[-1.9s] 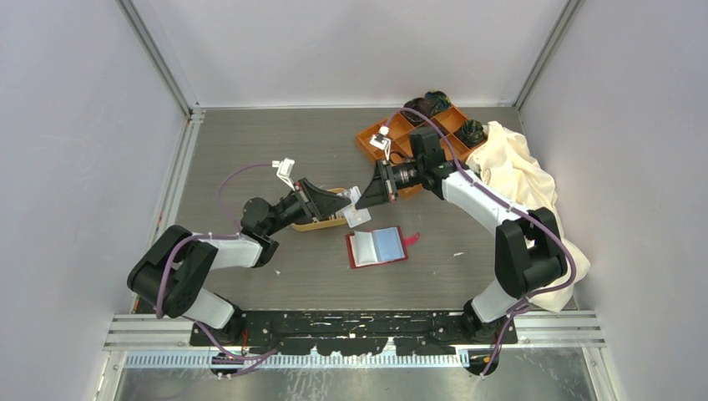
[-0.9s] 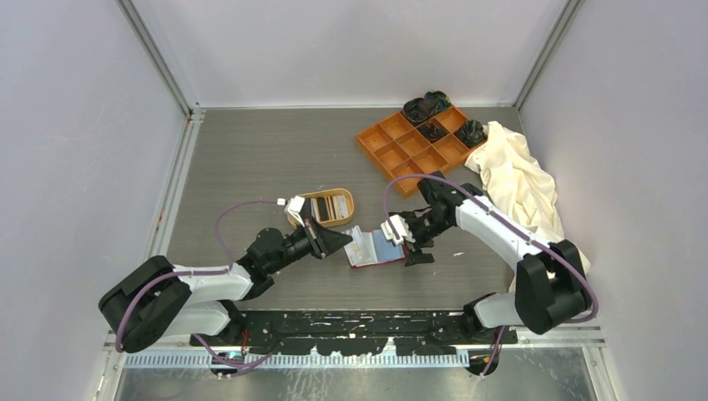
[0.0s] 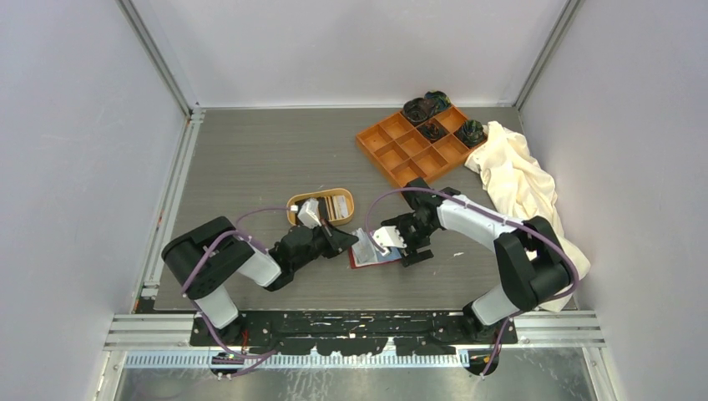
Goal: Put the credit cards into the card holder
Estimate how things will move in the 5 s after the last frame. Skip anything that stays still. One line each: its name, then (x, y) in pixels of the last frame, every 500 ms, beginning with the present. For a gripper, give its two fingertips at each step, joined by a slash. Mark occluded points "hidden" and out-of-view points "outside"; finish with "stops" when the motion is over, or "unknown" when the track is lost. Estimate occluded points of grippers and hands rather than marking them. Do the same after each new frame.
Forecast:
robot's left gripper: (356, 237)/(357, 237) (361, 236)/(361, 236) (362, 236)/(363, 236) (364, 240)/(364, 239) (368, 240)/(368, 240) (368, 245)/(368, 244) (369, 244)/(370, 243) (373, 244)/(373, 244) stops

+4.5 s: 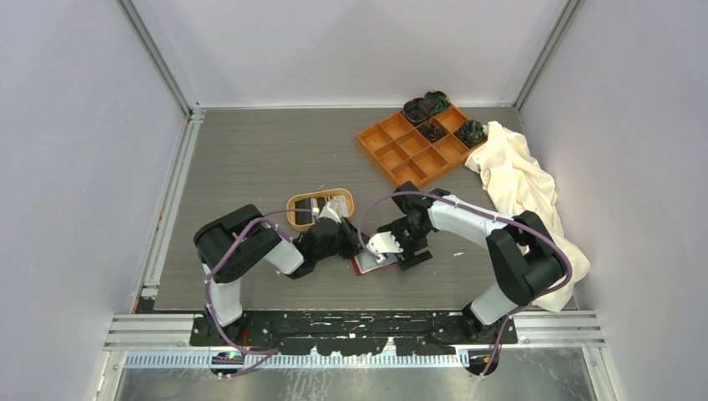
silver-white credit card: (372, 250) hidden hidden hidden hidden hidden hidden (387, 237) stops
robot's left gripper: (374, 242)/(375, 241) (374, 242)/(376, 241) (375, 243)/(377, 241) (375, 243)/(377, 241) (375, 243)/(378, 240) (376, 243)/(379, 240) (367, 243)/(371, 241) (339, 245)/(352, 246) (338, 261)/(349, 261) (360, 262)/(370, 260) (362, 256)/(364, 255)
robot's right gripper: (412, 262)/(397, 240) (408, 258)/(393, 233) (368, 263)/(367, 262) (365, 257)/(365, 257) (371, 254)/(370, 253) (384, 247)/(383, 246) (386, 242)/(385, 237) (386, 223)/(389, 217) (392, 230)/(396, 226) stops

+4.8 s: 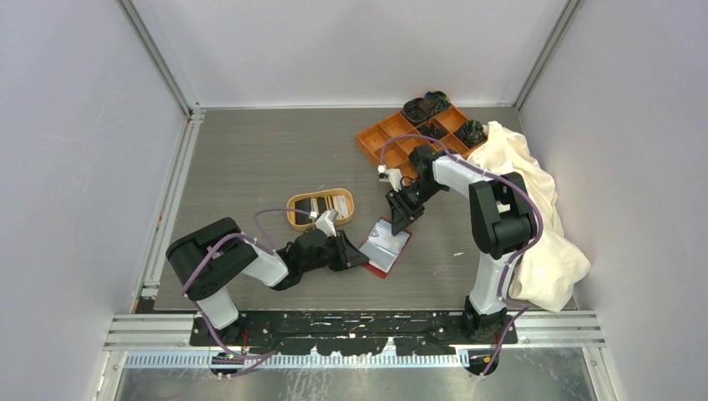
silver-white credit card: (388, 237) (384, 237) (379, 237) (373, 238) (369, 239) (365, 241) (363, 243) (361, 246) (361, 248) stops
robot's left gripper: (365, 258)/(368, 257) (358, 249)/(360, 249) (351, 247)/(355, 246) (341, 250)/(348, 249) (336, 247)/(344, 247) (345, 251)/(352, 251) (348, 250)/(355, 250) (349, 248)/(356, 248) (349, 253)/(356, 253) (343, 251)/(351, 252) (342, 253)/(351, 254)
robot's right gripper: (393, 234)/(396, 231) (388, 234)/(391, 232) (383, 236)/(386, 235) (378, 239)/(380, 238) (374, 240)/(376, 239) (371, 239)/(372, 239) (370, 239)/(370, 239) (367, 243)/(367, 243) (366, 243)/(368, 243) (378, 239)/(381, 237) (388, 249)/(388, 238)

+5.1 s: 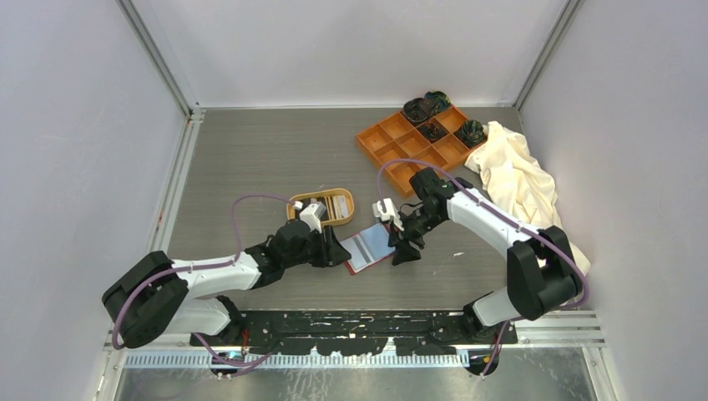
robot's left gripper: (341, 254)/(350, 255) (327, 252)/(341, 252) (318, 244)/(334, 246) (294, 209)/(312, 207) (280, 183)/(297, 179) (276, 200)/(292, 197) (281, 212)/(296, 208) (285, 216)/(297, 214) (290, 218)/(299, 216) (294, 218)/(301, 216) (297, 219)/(304, 218)
robot's right gripper: (392, 262)/(388, 245) (393, 261)/(386, 243) (394, 261)/(387, 243) (386, 247)/(384, 230) (337, 200)/(345, 191) (319, 193)/(334, 191) (319, 200)/(335, 198) (323, 206)/(341, 204) (317, 208)/(333, 209) (312, 205)/(323, 209) (307, 205)/(318, 210)

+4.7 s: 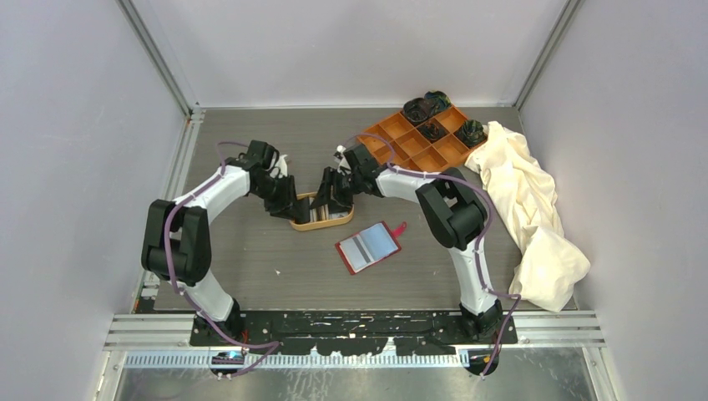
orange credit card: (330, 207) (330, 207) (330, 207) (330, 207) (333, 205) (341, 189) (360, 198) (378, 187) hidden (389, 199) (389, 202)
robot's left gripper: (296, 219)/(303, 217) (297, 219)/(304, 218) (289, 211)/(296, 209) (286, 209)/(293, 208) (285, 203)/(292, 201) (299, 181)/(309, 172) (325, 177)/(348, 164) (361, 194)/(396, 192) (359, 203)/(395, 213) (359, 228)/(378, 245) (361, 247)/(375, 263)
robot's right gripper: (312, 208)/(323, 212) (307, 205)/(317, 210) (312, 204)/(322, 208) (321, 200)/(328, 204) (335, 203)/(335, 203) (344, 185)/(344, 185) (363, 193)/(363, 193) (378, 189)/(378, 189) (383, 196)/(383, 196) (392, 195)/(392, 195) (394, 196)/(394, 196)

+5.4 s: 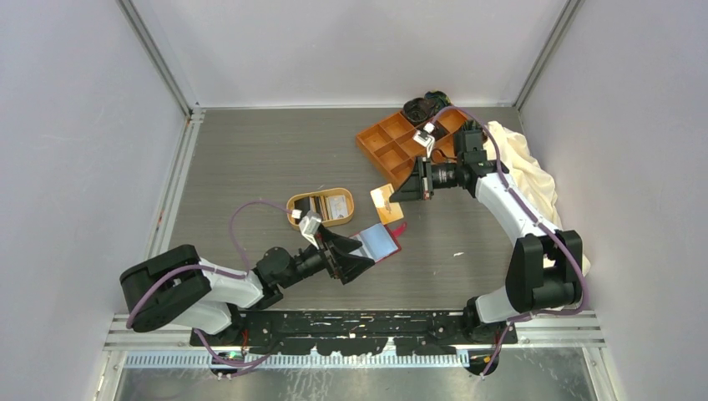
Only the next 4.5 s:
orange credit card: (387, 204) (375, 215) (369, 221) (366, 230) (368, 245) (370, 245) (376, 240) stops
robot's left gripper: (362, 243)/(374, 259) (358, 235)/(368, 244) (369, 228)/(372, 231) (364, 238)/(365, 239) (367, 253)/(367, 253) (367, 253)/(367, 253) (339, 239)/(349, 247) (321, 261)/(335, 260) (328, 266)/(342, 263) (336, 260)/(348, 257)
robot's right gripper: (390, 199)/(390, 199) (376, 211)/(376, 211) (372, 217)/(372, 217) (377, 229)/(376, 221) (371, 238)/(372, 232) (369, 237)/(369, 237) (380, 231)/(380, 231) stops

